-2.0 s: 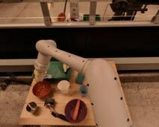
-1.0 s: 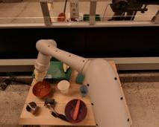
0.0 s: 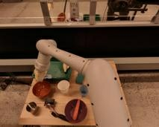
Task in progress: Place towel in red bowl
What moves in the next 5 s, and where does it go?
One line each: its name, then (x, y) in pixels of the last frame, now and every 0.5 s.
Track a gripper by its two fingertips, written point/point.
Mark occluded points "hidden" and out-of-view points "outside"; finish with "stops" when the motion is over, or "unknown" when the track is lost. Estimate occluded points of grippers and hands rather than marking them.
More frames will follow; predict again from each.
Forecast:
small white-grey towel: (45, 76) (45, 76) (45, 76) (45, 76) (45, 76) (45, 76) (45, 76) (45, 77) (45, 79) (45, 80) (45, 82)
robot's right gripper: (38, 79)/(37, 80) (38, 79)/(37, 80) (38, 79)/(37, 80) (38, 79)/(37, 79) (38, 79)/(37, 80) (38, 79)/(37, 80) (38, 79)/(37, 80) (38, 79)/(37, 80) (37, 82)/(36, 82) (37, 85)/(35, 86) (37, 88)/(36, 89)

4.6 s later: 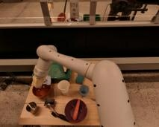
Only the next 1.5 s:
small white-grey towel: (45, 81) (45, 82) (45, 83) (44, 84)
robot's right gripper: (36, 86)/(35, 86) (38, 89)/(36, 89) (38, 89)/(36, 90) (36, 88)/(34, 89)

